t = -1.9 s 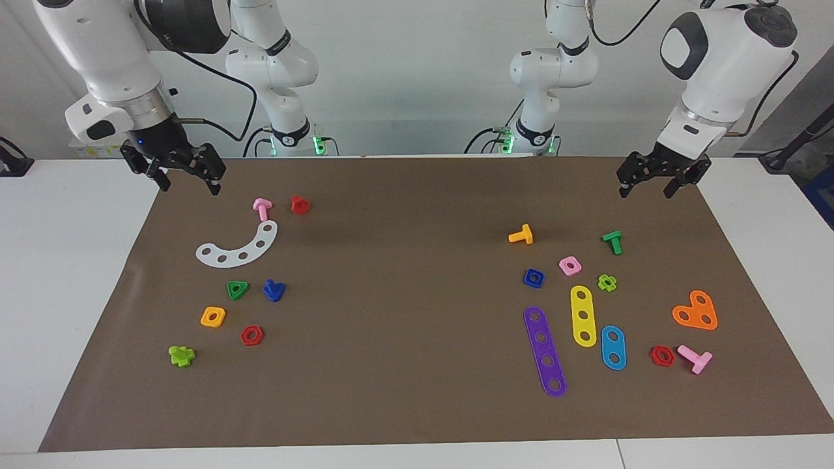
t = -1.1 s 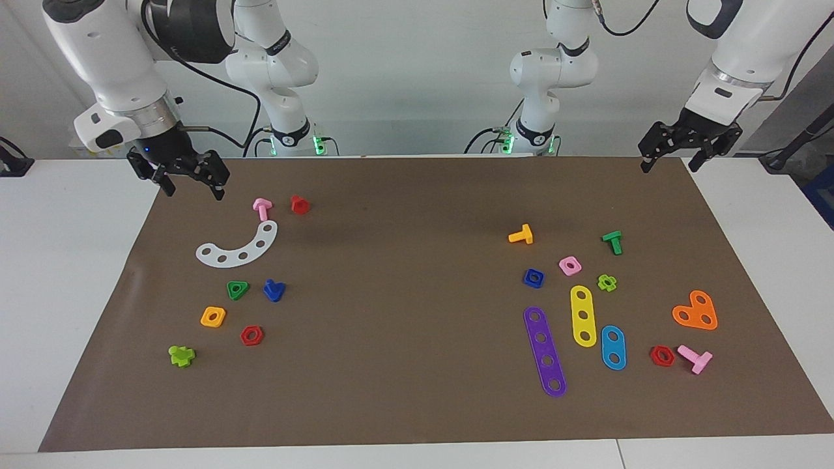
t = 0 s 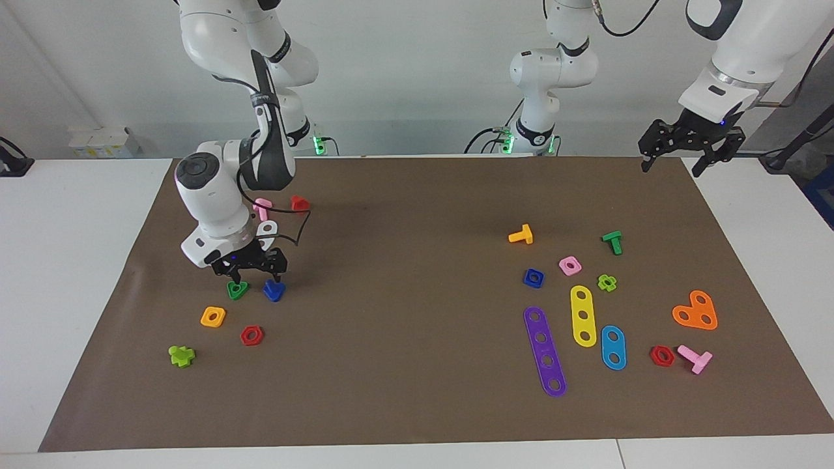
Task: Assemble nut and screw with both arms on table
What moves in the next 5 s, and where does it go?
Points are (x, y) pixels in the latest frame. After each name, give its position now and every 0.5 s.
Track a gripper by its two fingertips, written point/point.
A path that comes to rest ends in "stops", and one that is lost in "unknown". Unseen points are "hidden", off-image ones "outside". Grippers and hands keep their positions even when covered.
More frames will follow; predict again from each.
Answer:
blue screw: (274, 290) (274, 290) (274, 290) (274, 291) (321, 281) (389, 278) (433, 287) stops
robot's left gripper: (648, 168)/(696, 172) (652, 171)/(699, 175) (652, 172)/(699, 175) (652, 172)/(699, 175) (651, 171)/(698, 174) (650, 169)/(697, 172) (649, 167)/(696, 171) (639, 170)/(683, 173) (607, 199)/(648, 204) (559, 240)/(596, 249) (538, 250)/(569, 261)
robot's right gripper: (239, 281)/(276, 280) (256, 288)/(279, 287) (263, 291)/(278, 290) (267, 292)/(275, 291) (289, 282)/(297, 282) (395, 276)/(403, 277) (432, 288)/(439, 289) (424, 284)/(451, 288) (365, 284)/(405, 292) (279, 257)/(322, 264) (196, 219)/(240, 225)

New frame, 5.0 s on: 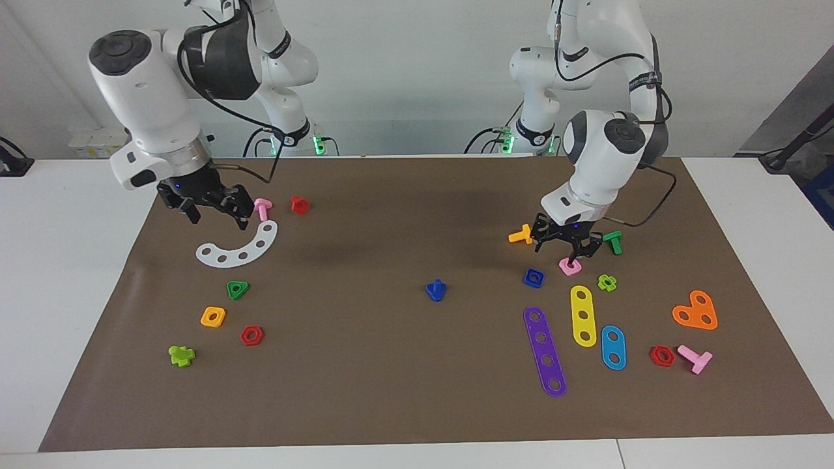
blue square nut: (533, 278) (533, 278) (533, 278) (533, 278) (533, 278) (532, 278) (532, 278) (529, 277) (510, 272) (475, 269) (448, 275)
robot's left gripper: (538, 250)/(570, 261) (521, 268)/(550, 279) (520, 270)/(548, 283) (522, 270)/(547, 282) (522, 270)/(545, 281) (523, 271)/(543, 280) (525, 273)/(542, 280) (525, 273)/(543, 279) (502, 268)/(520, 269) (459, 262)/(477, 261) (438, 273)/(456, 272)
robot's right gripper: (196, 220)/(241, 226) (155, 195)/(201, 201) (158, 177)/(205, 182) (163, 179)/(209, 184) (177, 182)/(224, 185) stops

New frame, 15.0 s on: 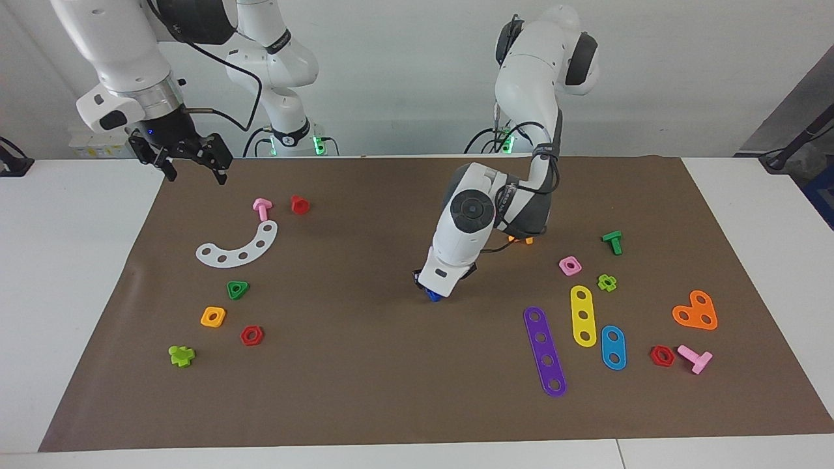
robot's left gripper: (429, 288)/(447, 283) (431, 284)/(449, 279) (429, 280)/(447, 276) (428, 286)/(445, 281) (430, 281)/(447, 276) (427, 279)/(445, 275) (424, 285)/(441, 280) (425, 286)/(443, 282) (423, 288)/(458, 279) (533, 258)/(570, 248) (629, 231)/(668, 225)

